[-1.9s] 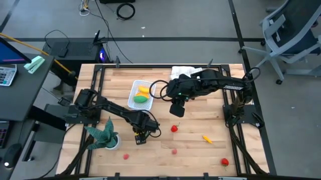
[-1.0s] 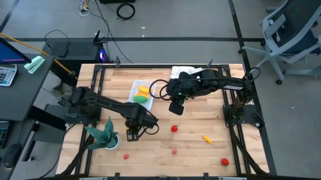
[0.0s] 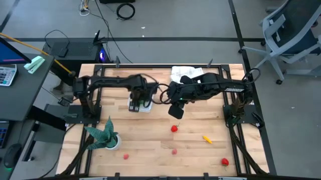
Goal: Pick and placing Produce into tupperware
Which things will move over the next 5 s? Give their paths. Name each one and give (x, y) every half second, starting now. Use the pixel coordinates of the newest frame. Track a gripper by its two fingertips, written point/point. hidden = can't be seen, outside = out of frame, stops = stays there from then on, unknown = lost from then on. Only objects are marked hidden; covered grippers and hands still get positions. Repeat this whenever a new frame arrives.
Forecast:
robot's left gripper: (136, 99)/(135, 105) (137, 102)/(136, 109) (139, 101)/(137, 108) (142, 104)/(141, 111) (143, 104)/(143, 111) (145, 104)/(144, 111) (145, 104)/(146, 113) (141, 106)/(143, 115) (138, 118)/(141, 128) (125, 135)/(128, 146) (107, 152)/(112, 162)
robot's right gripper: (170, 101)/(172, 97) (170, 100)/(172, 95) (170, 100)/(172, 96) (170, 101)/(172, 96) (170, 104)/(172, 99) (170, 103)/(172, 98) (170, 103)/(172, 98) (173, 102)/(175, 97) (179, 119)/(180, 114) (190, 128)/(191, 123) (189, 132)/(189, 127)

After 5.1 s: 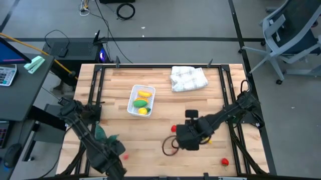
red strawberry: (174, 129) hidden hidden hidden hidden hidden hidden hidden hidden (144, 93) (145, 103)
robot's left gripper: (105, 153)/(111, 163) (113, 154)/(120, 163) (120, 148)/(128, 157) (123, 145)/(131, 153) (123, 145)/(131, 153) (123, 145)/(131, 153) (123, 146)/(131, 153) (123, 145)/(131, 152) (124, 140)/(130, 145) (116, 143)/(122, 147) (122, 136)/(127, 138)
robot's right gripper: (187, 130)/(187, 125) (184, 126)/(183, 122) (187, 124)/(186, 120) (181, 125)/(179, 120) (180, 128)/(177, 121) (181, 128)/(178, 122) (178, 128)/(176, 123) (177, 124)/(177, 123) (160, 110)/(160, 110) (148, 93)/(148, 93) (147, 99)/(147, 99)

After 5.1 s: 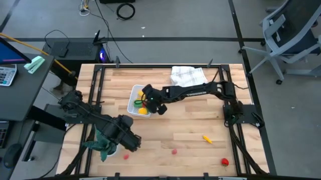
yellow chili pepper: (207, 139) (207, 139) (207, 139) (207, 139) (207, 139) hidden hidden hidden hidden hidden (166, 98)
robot's left gripper: (123, 135)/(127, 138) (124, 135)/(129, 137) (125, 135)/(130, 137) (132, 138)/(135, 143) (134, 138)/(137, 144) (135, 138)/(136, 144) (135, 138)/(137, 144) (138, 138)/(140, 144) (138, 137)/(141, 143) (138, 137)/(141, 143) (131, 130)/(135, 134)
robot's right gripper: (148, 101)/(148, 101) (147, 103)/(147, 102) (149, 103)/(147, 100) (171, 108)/(171, 104) (199, 134)/(200, 131) (206, 141)/(208, 139) (207, 141)/(210, 139) (206, 140)/(208, 138) (205, 140)/(208, 137) (202, 137)/(202, 136) (170, 104)/(170, 104)

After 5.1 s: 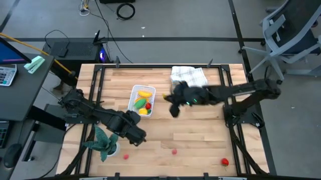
yellow chili pepper: (166, 98) (141, 92) hidden hidden (147, 108) stops
robot's left gripper: (129, 130)/(132, 133) (130, 126)/(132, 128) (131, 125)/(133, 126) (133, 131)/(135, 134) (133, 154)/(135, 161) (128, 160)/(128, 168) (130, 157)/(129, 165) (120, 152)/(120, 160) (124, 155)/(124, 163) (127, 155)/(127, 162) (127, 155)/(127, 162)
robot's right gripper: (164, 98)/(164, 98) (142, 100)/(142, 100) (144, 106)/(145, 104) (144, 102)/(145, 98) (170, 93)/(171, 88) (179, 87)/(180, 82) (175, 91)/(176, 86) (174, 95)/(175, 90) stops

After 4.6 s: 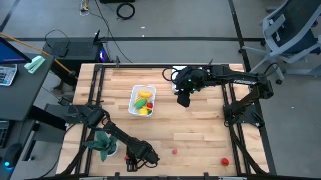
pink lychee: (127, 157) hidden hidden hidden hidden hidden hidden hidden hidden hidden (145, 106)
robot's left gripper: (128, 155)/(128, 161) (126, 156)/(126, 163) (126, 155)/(126, 163) (127, 154)/(126, 159) (132, 150)/(132, 152) (143, 121)/(143, 122) (145, 101)/(146, 101) (141, 104)/(142, 106) (141, 101)/(143, 107) (145, 101)/(148, 106) (149, 100)/(151, 106)
robot's right gripper: (174, 95)/(175, 90) (174, 95)/(175, 90) (174, 95)/(175, 90) (174, 95)/(175, 90) (175, 95)/(176, 90) (196, 98)/(198, 94) (195, 108)/(197, 103) (199, 122)/(202, 117) (211, 139)/(215, 135) (221, 166)/(228, 163) (227, 169)/(234, 167)

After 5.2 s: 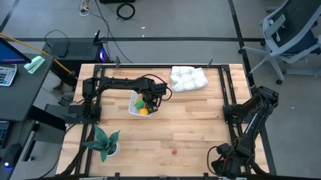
red strawberry: (225, 162) hidden hidden hidden hidden hidden hidden hidden (202, 158) (182, 139) (164, 118)
robot's left gripper: (149, 100)/(151, 106) (150, 100)/(152, 106) (150, 100)/(153, 105) (150, 100)/(153, 105) (151, 100)/(154, 105) (151, 100)/(154, 105) (152, 100)/(154, 105) (153, 100)/(155, 105) (151, 101)/(154, 106) (160, 100)/(162, 104) (150, 92)/(152, 96)
robot's right gripper: (226, 170)/(234, 168) (226, 172)/(233, 169) (216, 168)/(223, 165) (221, 172)/(228, 169) (223, 173)/(230, 170) (223, 171)/(230, 169) (223, 171)/(230, 169) (222, 170)/(223, 170) (211, 168)/(211, 168) (186, 150)/(186, 150) (166, 115)/(166, 115)

